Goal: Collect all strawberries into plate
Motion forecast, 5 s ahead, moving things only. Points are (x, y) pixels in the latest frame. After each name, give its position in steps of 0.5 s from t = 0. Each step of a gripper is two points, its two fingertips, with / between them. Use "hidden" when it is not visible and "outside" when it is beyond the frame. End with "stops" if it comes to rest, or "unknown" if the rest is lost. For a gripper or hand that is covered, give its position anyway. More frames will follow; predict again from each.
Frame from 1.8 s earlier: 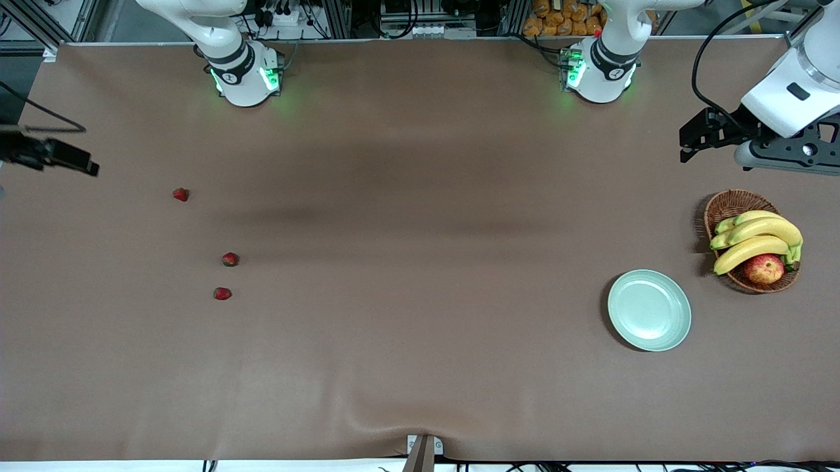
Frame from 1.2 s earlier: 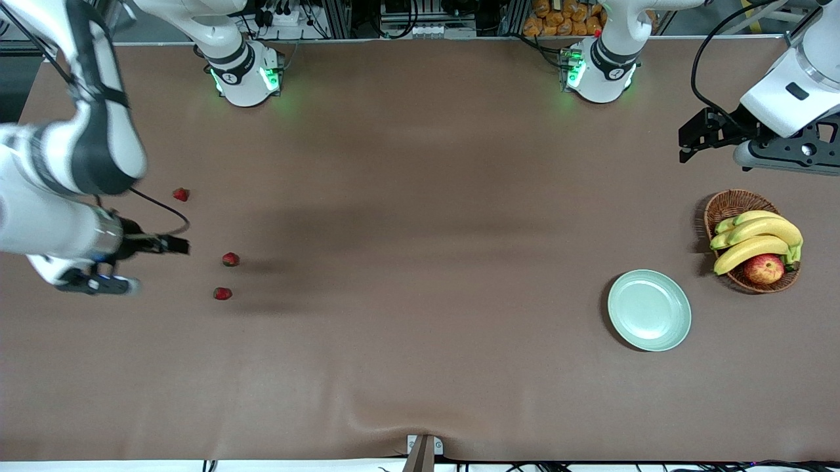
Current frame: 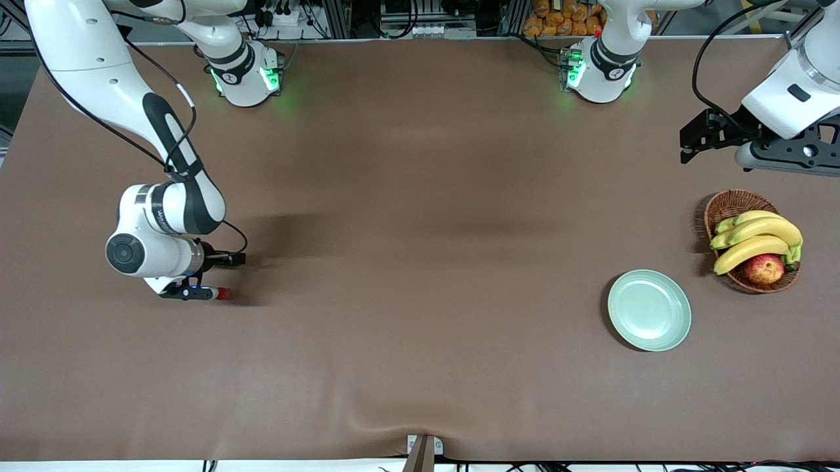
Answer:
red strawberry: hidden hidden hidden hidden hidden (402, 264) (407, 285) stops
robot's left gripper: (684, 160)/(741, 167) (685, 160)/(743, 167) (685, 160)/(743, 167) (685, 160)/(743, 167) (685, 161)/(743, 167) (685, 161)/(743, 167) (688, 162)/(745, 168) (692, 168)/(748, 173) (647, 193)/(697, 191) (497, 270)/(539, 261) (436, 304)/(466, 286)
robot's right gripper: (208, 257)/(241, 258) (217, 257)/(238, 258) (223, 260)/(234, 261) (263, 284)/(274, 283) (356, 268)/(367, 267) (390, 258)/(409, 255) (348, 274)/(378, 273) (250, 283)/(282, 285) (196, 292)/(231, 291) stops

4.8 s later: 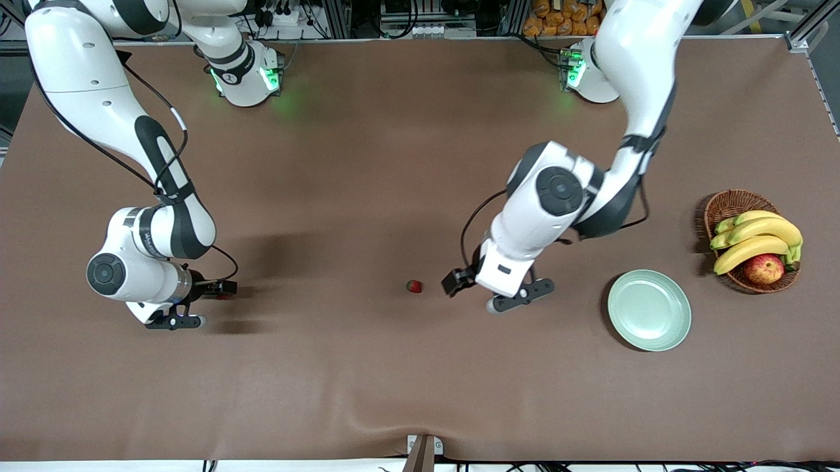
red strawberry: (222, 294) (222, 294) (222, 294) (222, 294) (219, 300) (232, 308) (270, 304) (316, 290) (361, 271) hidden hidden
robot's left gripper: (452, 293)/(488, 280) (420, 302)/(444, 278) (414, 295)/(428, 265) (408, 297)/(418, 268) (410, 299)/(420, 271) (409, 293)/(415, 279) (416, 301)/(420, 291) (487, 321)/(491, 309) (610, 325)/(611, 312) (669, 301)/(670, 288) (657, 303)/(658, 291)
robot's right gripper: (199, 291)/(232, 290) (206, 290)/(232, 289) (214, 289)/(227, 289) (214, 291)/(226, 290) (213, 296)/(225, 295) (227, 304)/(240, 302) (268, 301)/(280, 300) (305, 289)/(318, 289) (359, 264)/(371, 264) (381, 252)/(393, 251) (382, 253)/(401, 251)

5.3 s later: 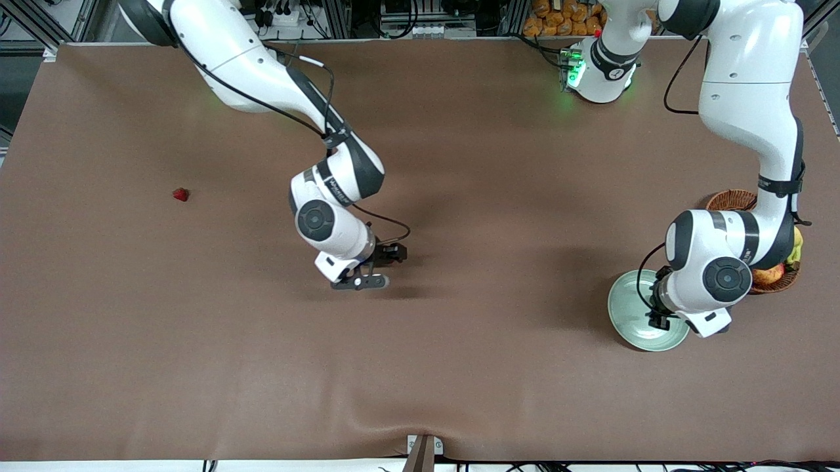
red strawberry: hidden (391, 257) (391, 257) (391, 257) hidden hidden hidden hidden hidden hidden (645, 301)
robot's left gripper: (651, 314)/(654, 291) (558, 316)/(569, 282) (454, 290)/(460, 257) (416, 287)/(411, 254) (396, 274)/(394, 243) (389, 270)/(389, 241) (389, 264)/(389, 254) (419, 292)/(417, 280) (520, 327)/(517, 314) (600, 322)/(598, 310) (642, 307)/(641, 295)
robot's right gripper: (369, 261)/(399, 258) (294, 280)/(327, 286) (201, 267)/(233, 277) (187, 238)/(220, 241) (169, 221)/(200, 218) (160, 205)/(190, 203) (163, 194)/(191, 192) (168, 189)/(196, 187) (174, 189)/(192, 188) (176, 192)/(185, 192) (168, 227)/(179, 226)

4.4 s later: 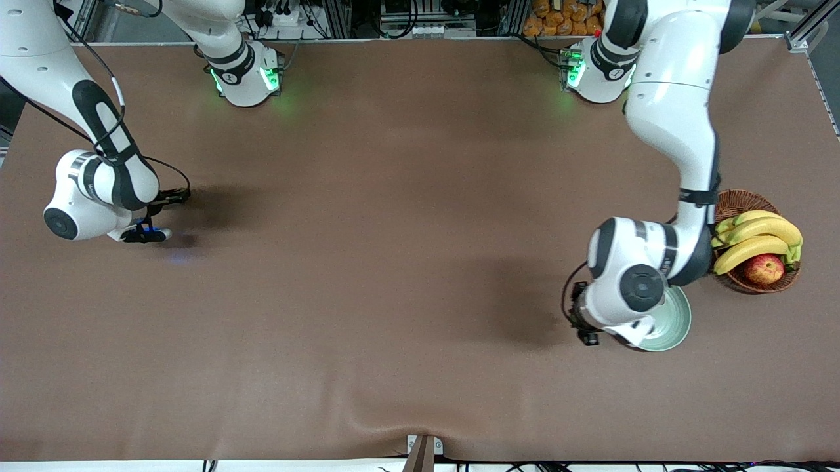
red strawberry: hidden (643, 303) (650, 296) (638, 289) (631, 291) hidden (634, 295) stops
red strawberry: hidden hidden (245, 265) (287, 266) (351, 263) (384, 258) (402, 265) stops
robot's left gripper: (577, 325)/(575, 313) (639, 311)/(637, 299) (643, 301)/(643, 289) (653, 308)/(652, 285) (645, 320)/(648, 284) (595, 318)/(600, 281) (536, 301)/(544, 265) (498, 297)/(504, 262) (435, 294)/(433, 260) (412, 286)/(399, 255) (403, 279)/(390, 250)
robot's right gripper: (177, 191)/(188, 190) (169, 209)/(179, 208) (205, 258)/(216, 257) (287, 266)/(299, 264) (354, 258)/(365, 256) (386, 253)/(397, 252) (378, 258)/(403, 254) (341, 271)/(373, 269) (235, 259)/(271, 258) (124, 223)/(166, 226) (40, 203)/(89, 207)

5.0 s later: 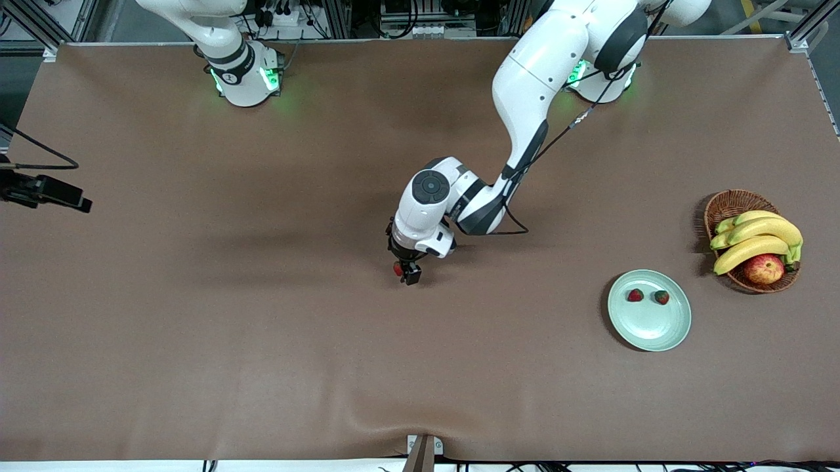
red strawberry: (399, 267) (399, 269) (401, 271) (412, 280) hidden hidden hidden hidden (659, 341) stops
robot's left gripper: (403, 279)/(390, 250) (402, 281)/(391, 253) (401, 279)/(395, 264) (404, 286)/(399, 276) (467, 319)/(462, 307) (576, 346)/(571, 333) (649, 328)/(644, 314) (648, 306)/(647, 293) (652, 325)/(655, 289) (645, 316)/(664, 282) (646, 280)/(677, 252)
robot's right gripper: (40, 203)/(89, 207) (13, 186)/(64, 190) (36, 187)/(88, 187) (49, 188)/(100, 186) (57, 189)/(108, 187) (60, 189)/(110, 187) (60, 189)/(110, 187) (60, 189)/(110, 187) (57, 188)/(107, 187) (53, 186)/(103, 185) (48, 185)/(98, 184)

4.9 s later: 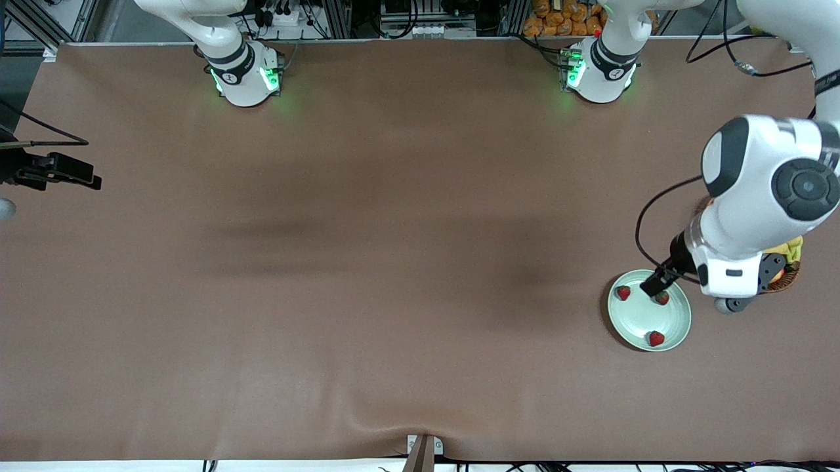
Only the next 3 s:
robot's left gripper: (647, 289)/(675, 259) (658, 217)/(704, 203) (671, 165)/(724, 162) (682, 156)/(736, 153) (681, 146)/(735, 147) (681, 147)/(736, 152) (683, 152)/(739, 157)
robot's right gripper: (49, 185)/(99, 184) (47, 185)/(97, 184) (46, 185)/(97, 184) (46, 185)/(97, 184) (46, 185)/(96, 184) (42, 167)/(93, 170) (40, 166)/(91, 170)

